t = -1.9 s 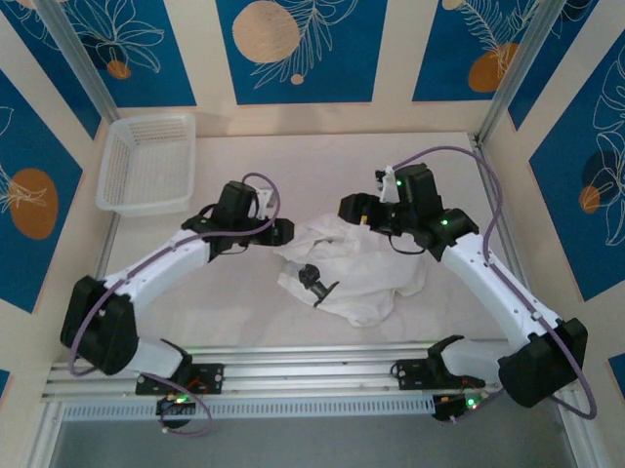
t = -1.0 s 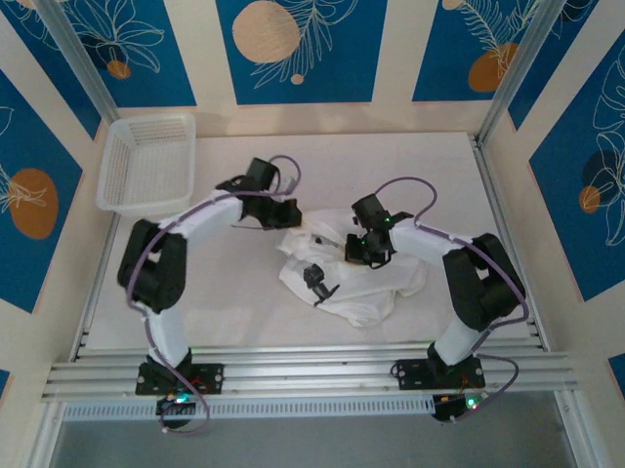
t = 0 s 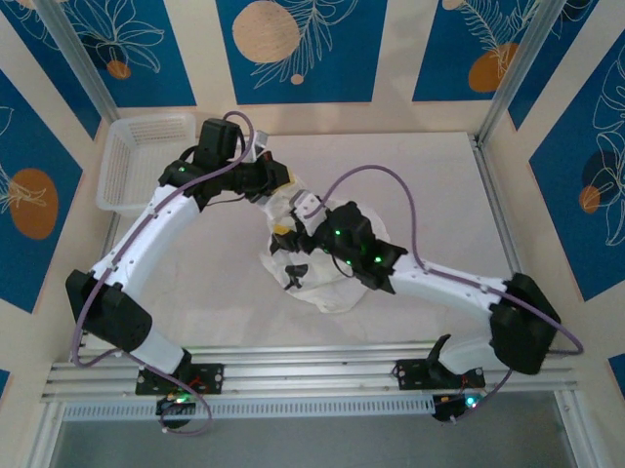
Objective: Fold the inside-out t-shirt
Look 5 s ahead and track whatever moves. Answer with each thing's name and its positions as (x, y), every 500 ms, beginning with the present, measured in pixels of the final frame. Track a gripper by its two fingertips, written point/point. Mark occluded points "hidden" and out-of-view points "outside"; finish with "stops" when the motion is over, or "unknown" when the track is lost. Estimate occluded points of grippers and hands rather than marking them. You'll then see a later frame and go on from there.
robot's left gripper: (293, 181)/(293, 181) (273, 175)/(287, 169) (289, 240)/(310, 253) (303, 256)/(303, 256) (289, 238)/(307, 249) (299, 212)/(317, 219) (316, 201)/(316, 201) (304, 191)/(304, 191) (304, 188)/(304, 188) (275, 185)/(275, 185) (249, 197)/(267, 196)
robot's right gripper: (278, 224)/(297, 203) (307, 189)/(308, 189) (323, 187)/(324, 188) (383, 153)/(383, 154) (368, 159)/(369, 160) (357, 173)/(357, 173) (372, 174)/(372, 175) (381, 202)/(392, 211) (294, 252)/(315, 247) (305, 227)/(306, 227) (310, 217)/(310, 216)

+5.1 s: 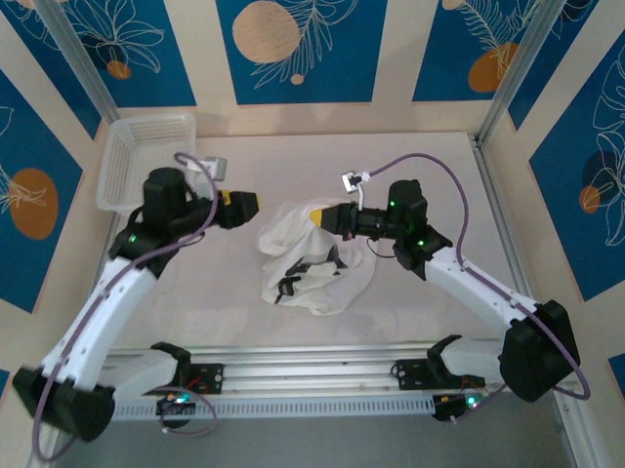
robot's left gripper: (243, 196)/(260, 197) (280, 235)/(290, 240) (289, 231)/(299, 235) (288, 198)/(288, 198) (290, 206)/(290, 206) (290, 197)/(290, 197) (282, 180)/(282, 180) (283, 186)/(283, 186) (282, 189)/(282, 189) (283, 190)/(283, 190) (274, 187)/(274, 187)
robot's right gripper: (311, 215)/(311, 215) (306, 214)/(307, 214) (304, 215)/(304, 215) (339, 213)/(339, 213) (336, 231)/(350, 226) (290, 226)/(301, 229) (309, 275)/(330, 273) (298, 197)/(313, 187) (294, 209)/(304, 198) (297, 202)/(303, 197) (301, 198)/(301, 197)

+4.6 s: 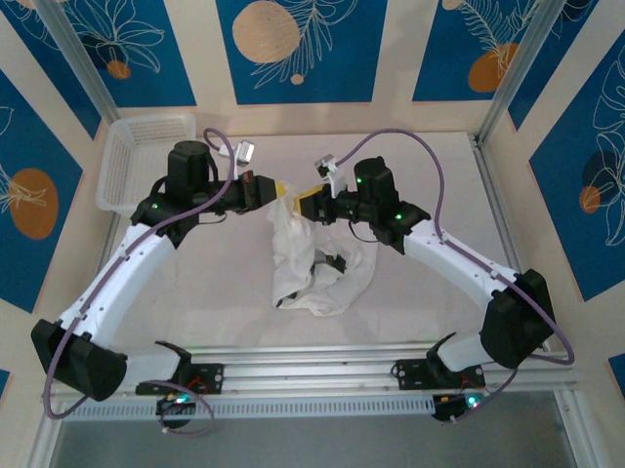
robot's left gripper: (283, 190)/(283, 190) (274, 189)/(275, 188) (256, 205)/(270, 209) (279, 221)/(295, 238) (286, 215)/(286, 215) (292, 202)/(292, 202) (297, 205)/(297, 205) (250, 282)/(257, 281) (243, 273)/(252, 272) (267, 285)/(285, 288) (298, 279)/(298, 279)
robot's right gripper: (296, 201)/(302, 197) (302, 195)/(303, 195) (303, 197)/(303, 197) (296, 198)/(296, 197) (297, 200)/(297, 200) (304, 204)/(311, 205) (312, 231)/(327, 226) (277, 316)/(295, 301) (293, 298)/(294, 298) (300, 277)/(301, 277) (304, 271)/(304, 270)

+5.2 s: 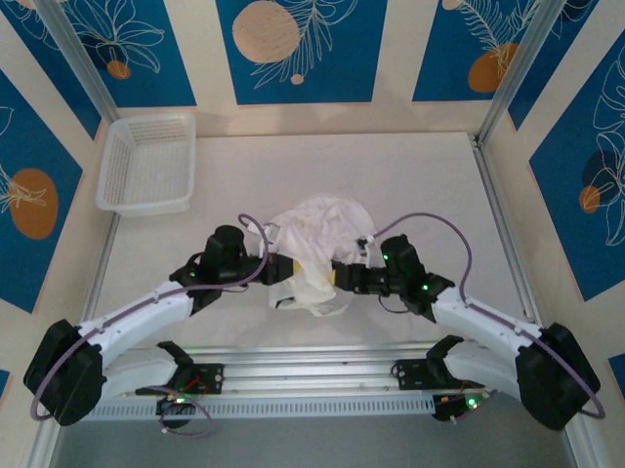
robot's left gripper: (298, 265)/(298, 265) (300, 262)/(300, 262) (298, 262)/(298, 262) (295, 263)/(295, 263) (268, 269)/(282, 272) (285, 269)/(304, 289) (268, 260)/(280, 267) (231, 287)/(238, 286) (231, 275)/(242, 272) (225, 264)/(240, 263) (225, 265)/(241, 265)
robot's right gripper: (330, 276)/(337, 277) (319, 295)/(337, 279) (299, 293)/(320, 276) (318, 278)/(328, 270) (323, 257)/(324, 256) (316, 255)/(317, 255) (320, 261)/(321, 260) (285, 294)/(294, 286) (290, 339)/(289, 317) (291, 340)/(281, 323) (290, 335)/(287, 332)

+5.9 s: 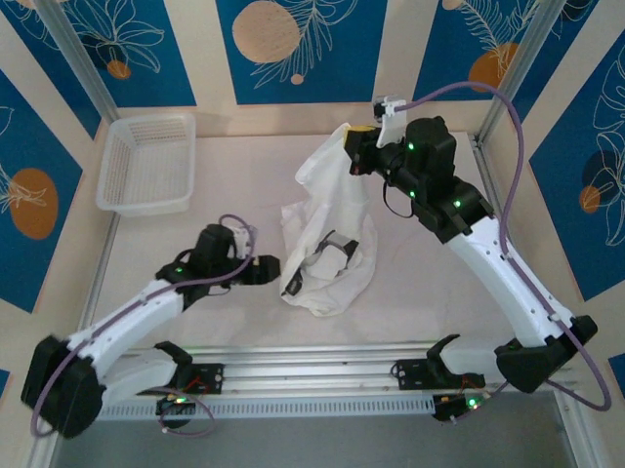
white t-shirt: (329, 225) (338, 208) (348, 190) (341, 180) (334, 208) (330, 225) stops
robot's left gripper: (261, 268)/(280, 268) (278, 264)/(278, 264) (195, 131)/(195, 131) (245, 119)/(252, 119) (264, 188)/(286, 190) (242, 250)/(264, 253) (235, 267)/(259, 268) (251, 283)/(271, 281) (250, 281)/(271, 279) (271, 258)/(294, 272) (284, 226)/(299, 254)
robot's right gripper: (347, 131)/(348, 131) (366, 97)/(367, 97) (490, 36)/(491, 36) (464, 43)/(465, 43) (414, 161)/(431, 177) (307, 255)/(325, 244) (307, 266)/(307, 266) (302, 250)/(316, 241) (308, 268)/(309, 267) (320, 230)/(320, 229) (317, 234)/(318, 234)

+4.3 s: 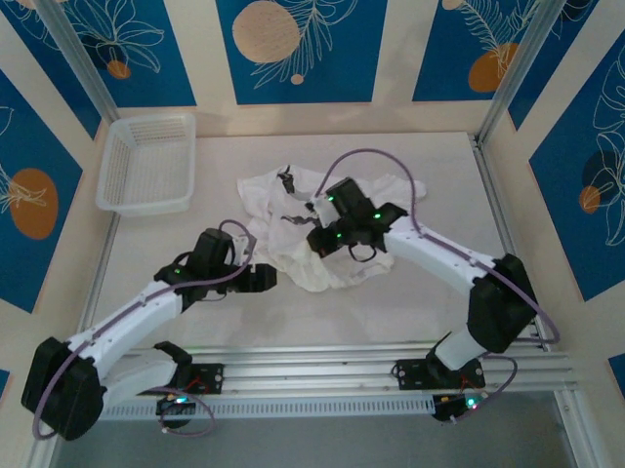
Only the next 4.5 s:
robot's left gripper: (257, 278)/(277, 278) (277, 230)/(296, 261) (299, 231)/(301, 233) (309, 218)/(310, 218) (308, 221)/(308, 221) (302, 222)/(303, 222) (280, 225)/(291, 226) (276, 256)/(286, 253) (300, 270)/(300, 269) (296, 253)/(296, 253)
robot's right gripper: (310, 243)/(311, 242) (319, 232)/(320, 232) (321, 230)/(321, 230) (352, 229)/(362, 229) (301, 263)/(318, 262) (307, 245)/(308, 245) (308, 250)/(308, 250) (314, 281)/(314, 280) (301, 301)/(304, 299) (318, 281)/(330, 271)

